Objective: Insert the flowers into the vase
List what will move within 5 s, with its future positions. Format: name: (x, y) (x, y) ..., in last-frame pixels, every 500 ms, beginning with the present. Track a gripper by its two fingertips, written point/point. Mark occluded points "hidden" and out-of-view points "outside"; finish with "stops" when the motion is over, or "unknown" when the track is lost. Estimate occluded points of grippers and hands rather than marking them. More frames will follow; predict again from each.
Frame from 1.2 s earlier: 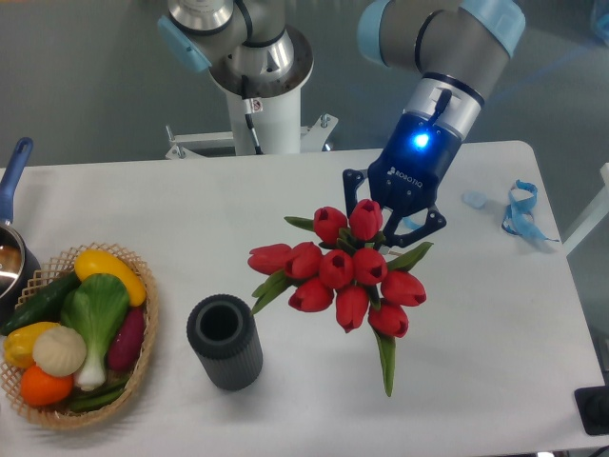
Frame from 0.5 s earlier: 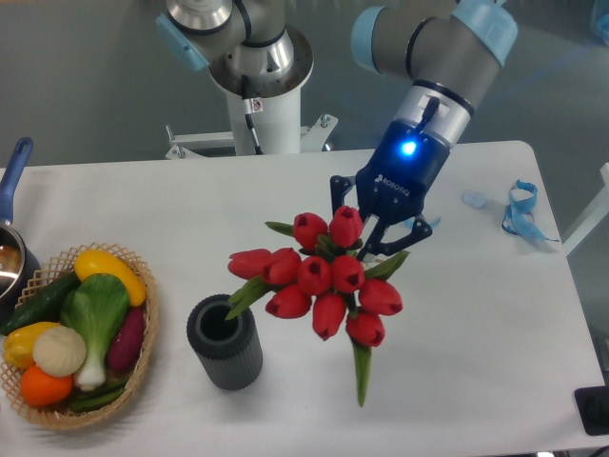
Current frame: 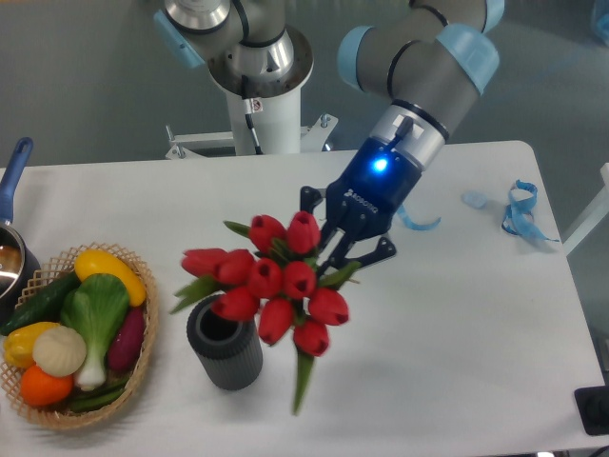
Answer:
red tulip bouquet: (274, 284) (220, 243) (188, 238) (176, 260) (177, 282) (180, 298) (182, 311) (185, 326) stops
gripper: (308, 289)/(301, 285) (246, 268)/(240, 262) (211, 278)/(207, 271) (193, 292)/(189, 285) (196, 309)/(193, 302) (198, 318)/(195, 312) (203, 328)/(197, 317) (219, 338)/(199, 303) (247, 337)/(213, 286) (370, 287)/(319, 251) (512, 195)/(444, 184)

